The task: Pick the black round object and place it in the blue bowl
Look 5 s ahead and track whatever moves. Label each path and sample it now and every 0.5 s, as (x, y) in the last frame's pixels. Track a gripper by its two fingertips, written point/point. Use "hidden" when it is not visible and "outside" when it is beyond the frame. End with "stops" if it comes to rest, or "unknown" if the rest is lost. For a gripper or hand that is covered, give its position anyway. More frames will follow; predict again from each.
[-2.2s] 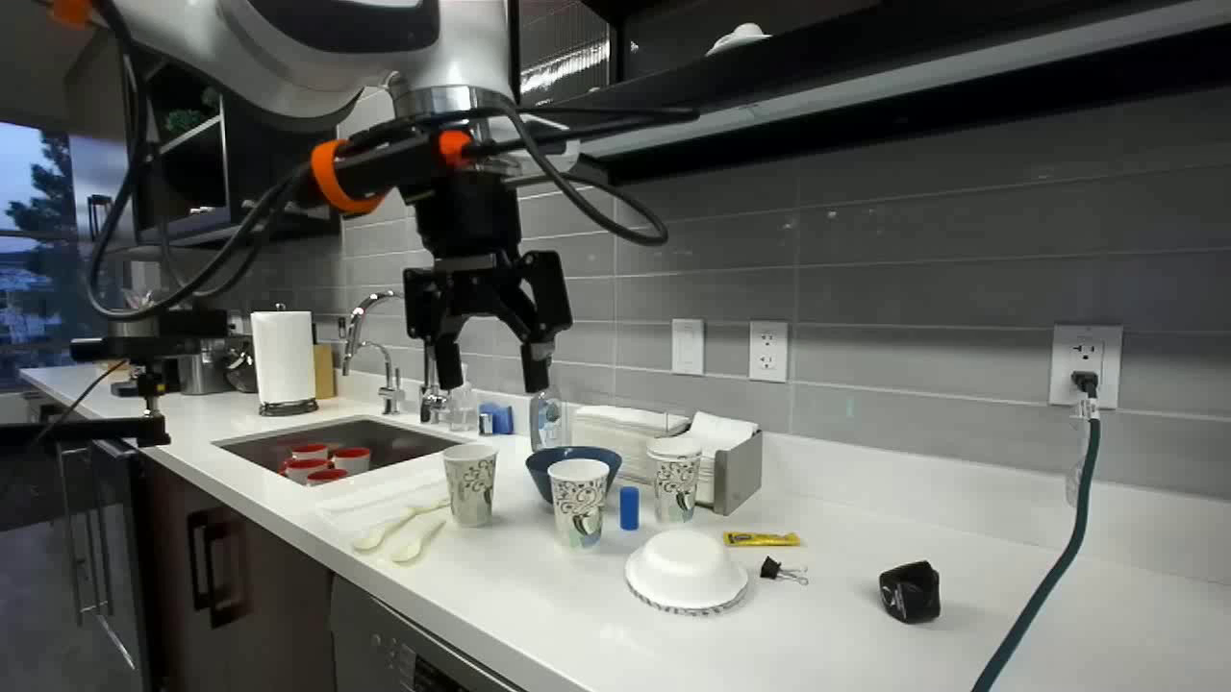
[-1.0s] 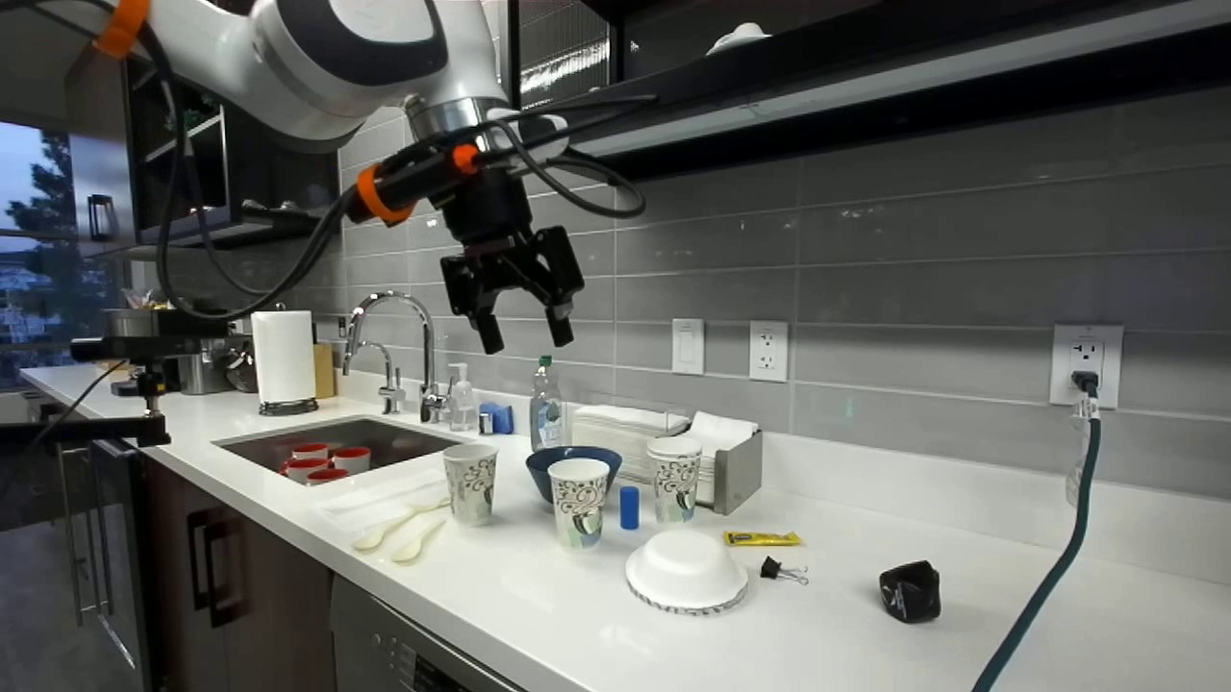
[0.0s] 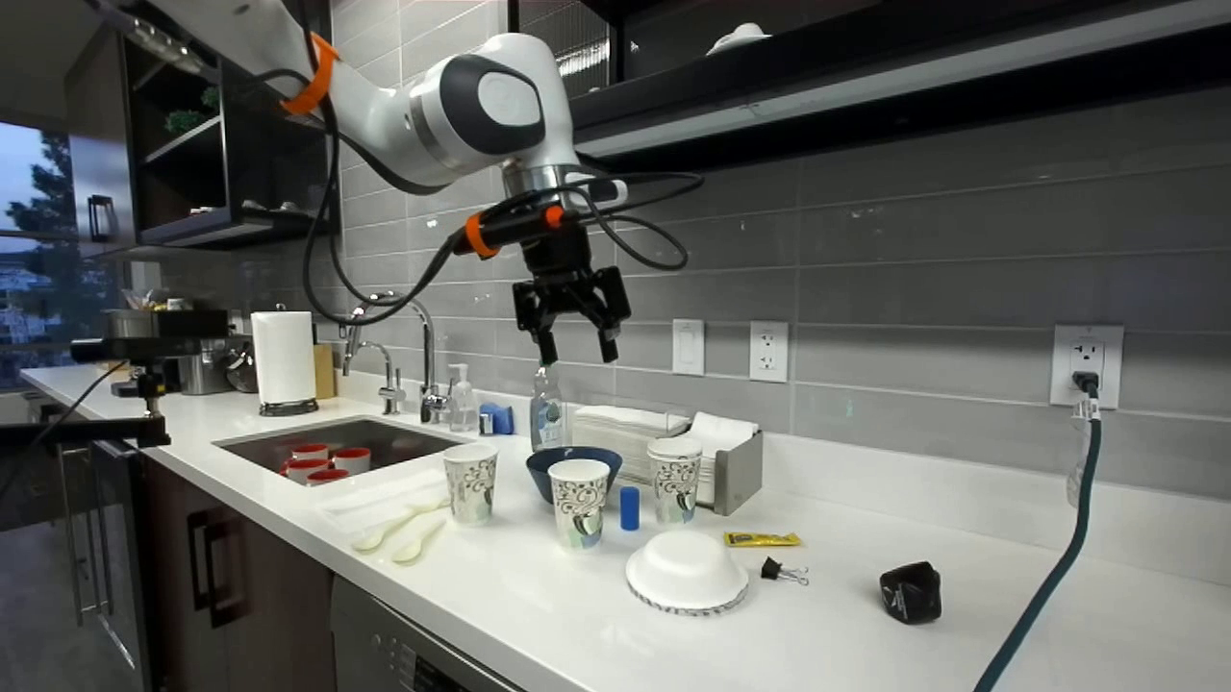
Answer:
black round object: (910, 592) (910, 592) (910, 592) (910, 592) (910, 592) (910, 592) (910, 592) (910, 592) (910, 592) (907, 587) (893, 563)
gripper: (611, 359)/(555, 362) (723, 400)/(656, 378) (744, 405)/(677, 377) (761, 434)/(698, 392) (836, 507)/(783, 445) (861, 508)/(819, 455) (899, 542)/(843, 489) (957, 583)/(884, 541) (973, 602)/(901, 562) (934, 613)/(885, 583) (901, 569)/(884, 560)

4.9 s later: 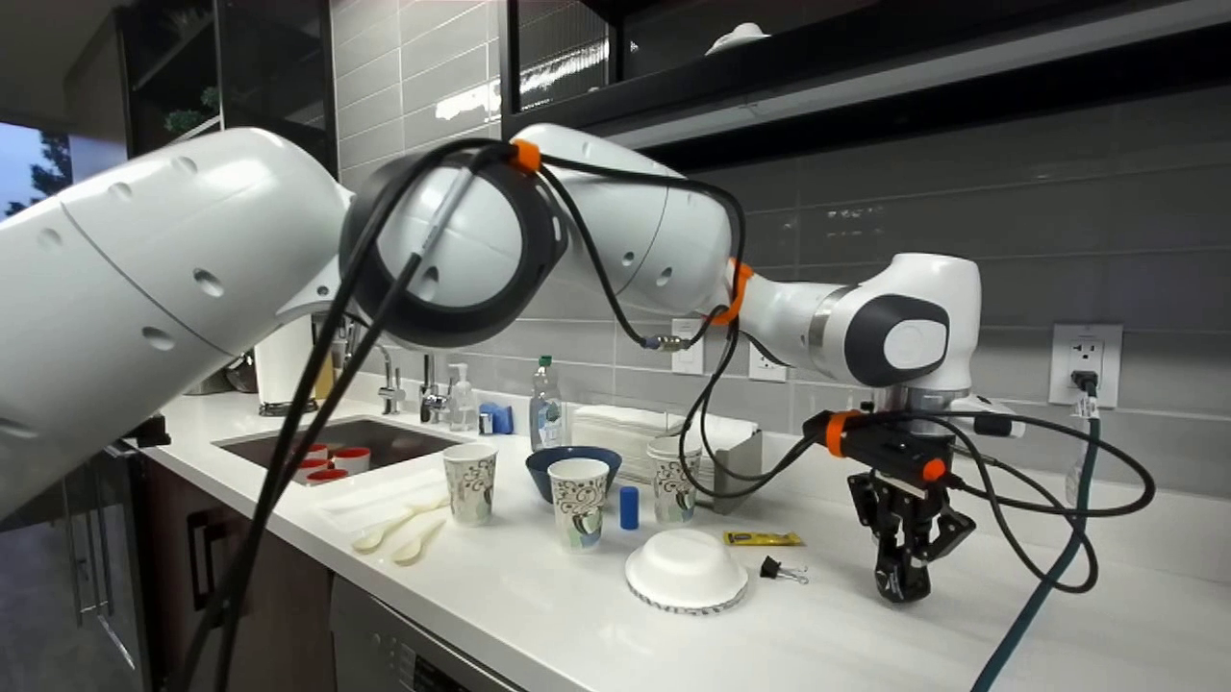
black round object: (902, 577) (849, 531) (786, 516) (759, 512) (715, 478) (672, 445) (637, 420) (613, 410) (595, 407) (591, 421) hidden
gripper: (909, 585)/(887, 571) (858, 532)/(844, 524) (787, 520)/(774, 510) (765, 526)/(750, 517) (658, 499)/(645, 490) (639, 495)/(626, 487) (650, 389)/(637, 386) (601, 395)/(589, 394) (600, 409)/(588, 408) (594, 430)/(582, 429) (611, 434)/(575, 429)

